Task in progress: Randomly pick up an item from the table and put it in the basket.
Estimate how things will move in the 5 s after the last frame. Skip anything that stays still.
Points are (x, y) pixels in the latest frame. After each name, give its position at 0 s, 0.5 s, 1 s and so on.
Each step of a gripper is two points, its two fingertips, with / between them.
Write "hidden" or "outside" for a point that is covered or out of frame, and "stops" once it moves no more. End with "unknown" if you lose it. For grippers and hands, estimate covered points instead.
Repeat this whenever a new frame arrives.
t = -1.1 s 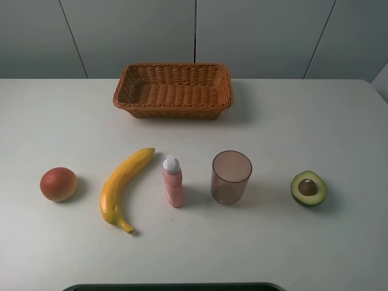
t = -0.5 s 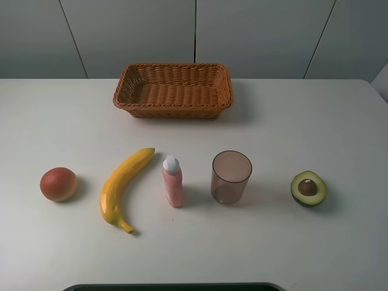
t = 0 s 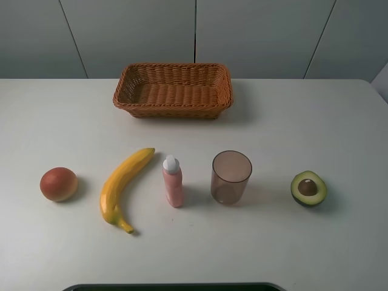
avocado half: (309, 189) (309, 189) (309, 189) (309, 189) (309, 189) (309, 189) (309, 189) (309, 187) (308, 164) (284, 18) (210, 41)
black robot gripper: outside outside outside outside (339, 113)/(384, 117) (294, 167)/(342, 171) (284, 189)/(330, 192) (286, 191)/(327, 194) (289, 167)/(324, 168) (264, 20)/(299, 19) (194, 41)/(223, 37)

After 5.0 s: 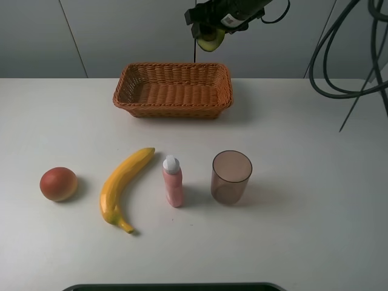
avocado half: (210, 38) (202, 81) (200, 91) (201, 87) stops
black robot gripper: (195, 38)/(224, 34) (188, 82)/(214, 78) (182, 82)/(218, 74) (187, 49)/(226, 38) outside outside outside outside outside outside outside

